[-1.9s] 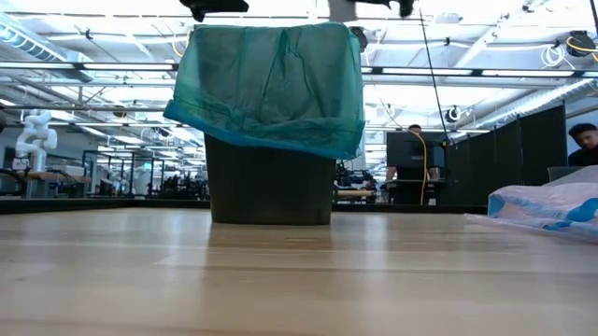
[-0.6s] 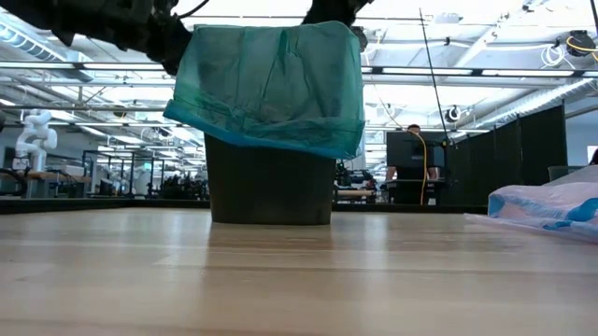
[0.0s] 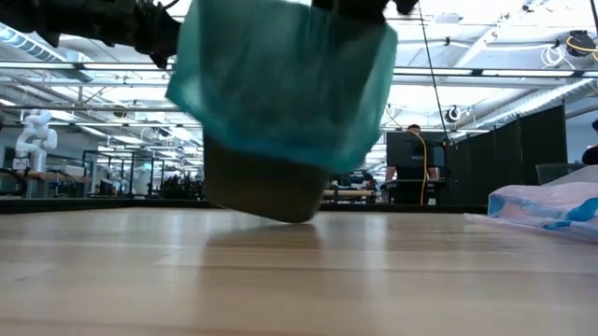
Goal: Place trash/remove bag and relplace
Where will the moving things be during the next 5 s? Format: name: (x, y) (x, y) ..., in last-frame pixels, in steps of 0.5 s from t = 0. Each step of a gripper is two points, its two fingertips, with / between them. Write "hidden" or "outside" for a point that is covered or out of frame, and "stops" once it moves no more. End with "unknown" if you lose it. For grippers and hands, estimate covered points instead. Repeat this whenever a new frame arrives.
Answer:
black trash bin: (278, 112) (234, 136) (206, 153) (207, 161) (207, 161) (207, 161) (210, 158) (236, 129) (287, 124) (325, 140) (318, 125)
green trash bag: (282, 82) (266, 123) (256, 147) (256, 156) (256, 156) (256, 156) (250, 155) (263, 111) (299, 91) (330, 103) (326, 86)
robot's right gripper: (314, 74)/(308, 62) (300, 66)/(300, 52) (305, 49)/(310, 46) (299, 111)/(306, 117) (287, 106)/(289, 117) (276, 122)/(279, 133) (247, 136)/(248, 137) (240, 87)/(240, 87) (278, 72)/(278, 72) (316, 119)/(316, 119) (315, 76)/(315, 76)

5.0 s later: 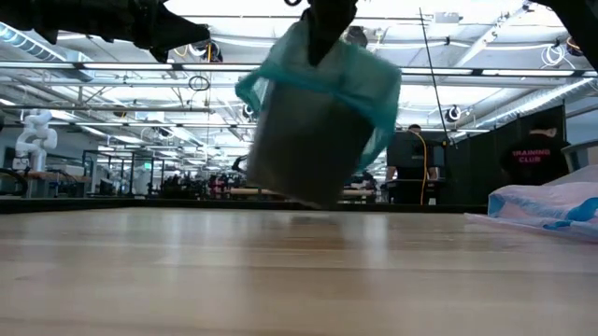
black trash bin: (318, 125) (320, 136) (332, 136) (330, 136) (330, 136) (327, 136) (312, 135) (312, 135) (311, 135) stops
green trash bag: (326, 86) (324, 96) (326, 94) (325, 94) (325, 94) (322, 94) (308, 93) (308, 93) (307, 93) stops
robot's right gripper: (315, 76)/(315, 76) (307, 95)/(307, 95) (282, 72)/(278, 76) (301, 61)/(297, 59) (313, 92)/(313, 92) (308, 134)/(308, 134) (274, 132)/(274, 132) (309, 123)/(309, 123) (310, 159)/(310, 159) (308, 169)/(308, 169) (295, 148)/(295, 148)

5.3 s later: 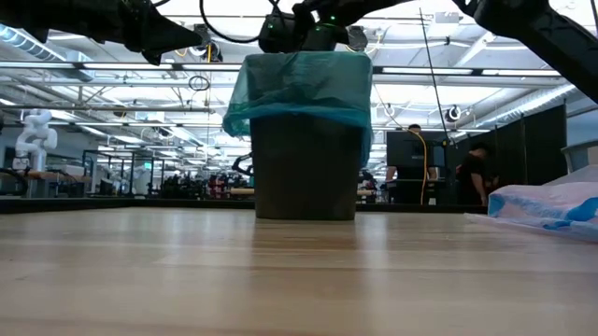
black trash bin: (306, 136) (301, 134) (301, 134) (301, 134) (301, 134) (301, 134) (301, 134) (301, 134) (300, 134) (287, 133) (271, 132)
green trash bag: (302, 93) (296, 91) (296, 91) (296, 91) (296, 91) (296, 91) (297, 91) (299, 89) (299, 86) (289, 86) (276, 86)
robot's left gripper: (202, 41)/(202, 41) (203, 43)/(203, 43) (203, 52)/(203, 52) (198, 104)/(198, 104) (204, 114)/(204, 113) (217, 133)/(222, 119) (233, 146)/(239, 133) (245, 121)/(245, 120) (230, 75)/(230, 75) (228, 51)/(228, 51) (225, 58)/(225, 58)
robot's right gripper: (282, 150)/(282, 150) (276, 141)/(276, 141) (268, 95)/(268, 95) (302, 52)/(302, 52) (330, 25)/(330, 25) (333, 27)/(333, 27) (333, 27)/(333, 27) (337, 30)/(337, 30) (335, 34)/(335, 34) (371, 111)/(371, 111) (329, 129)/(329, 129)

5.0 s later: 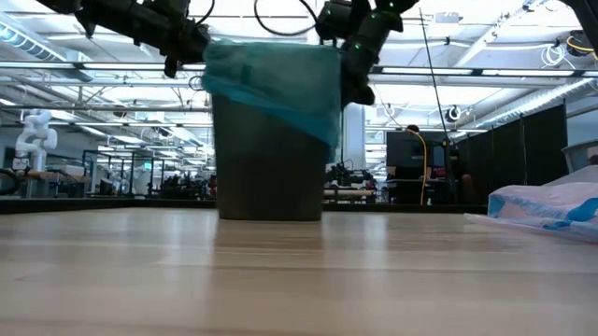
black trash bin: (271, 132) (238, 129) (235, 129) (234, 129) (234, 129) (232, 128) (225, 125) (222, 124) stops
green trash bag: (276, 86) (243, 79) (236, 77) (236, 76) (235, 76) (233, 75) (228, 69) (225, 66) (225, 65) (226, 63) (225, 60)
robot's left gripper: (225, 58)/(225, 58) (219, 24)/(219, 24) (219, 13)/(219, 13) (221, 8)/(221, 8) (225, 15)/(225, 15) (225, 18)/(225, 18) (225, 14)/(225, 14) outside outside outside (239, 15)/(239, 15)
robot's right gripper: (329, 129)/(329, 129) (323, 92)/(323, 92) (303, 46)/(303, 49) (300, 88)/(300, 94) (282, 81)/(281, 85) (251, 86)/(251, 86) (262, 77)/(265, 77) (281, 65)/(281, 69) (270, 81)/(269, 88) (261, 95)/(261, 95) (250, 75)/(250, 75)

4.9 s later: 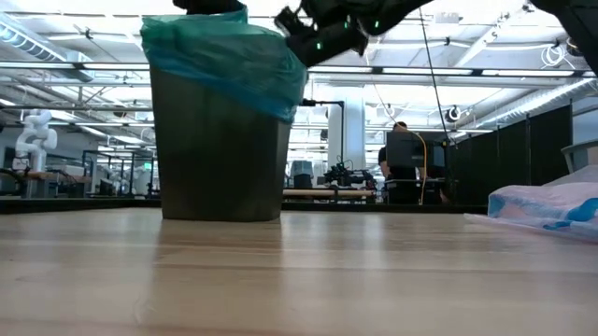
black trash bin: (221, 123) (214, 122) (206, 122) stops
green trash bag: (226, 60) (221, 60) (217, 61) (214, 60) (212, 59) (212, 58) (211, 58) (210, 57) (209, 55) stops
robot's left gripper: (240, 9)/(240, 9) (233, 26)/(233, 26) (211, 28)/(211, 28) (211, 21)/(211, 21) (214, 1)/(214, 1) outside (223, 4)/(223, 4) (221, 5)/(221, 5) outside outside outside
robot's right gripper: (252, 87)/(252, 87) (249, 50)/(249, 50) (271, 69)/(271, 69) (274, 55)/(278, 49) (284, 58)/(285, 67) (256, 80)/(256, 94) (240, 59)/(240, 60) (249, 47)/(249, 47) (267, 57)/(263, 68) (248, 20)/(238, 33) (230, 9)/(222, 21)

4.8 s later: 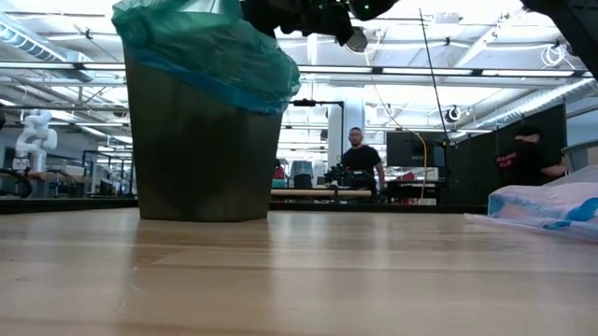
green trash bag: (209, 50) (209, 52) (209, 53) (209, 54) (209, 55) (209, 55) (207, 52) (207, 49) (208, 55) (208, 58) (203, 63)
robot's left gripper: outside outside outside outside outside outside outside (204, 5)/(204, 5) (202, 20)/(202, 20) stops
robot's right gripper: (241, 4)/(230, 19) (214, 10)/(214, 11) outside (256, 14)/(256, 14) (273, 45)/(275, 46) (270, 67)/(266, 77) (248, 66)/(248, 67) (248, 14)/(248, 14) (274, 10)/(272, 0) (270, 74)/(264, 63) (245, 118)/(247, 106)

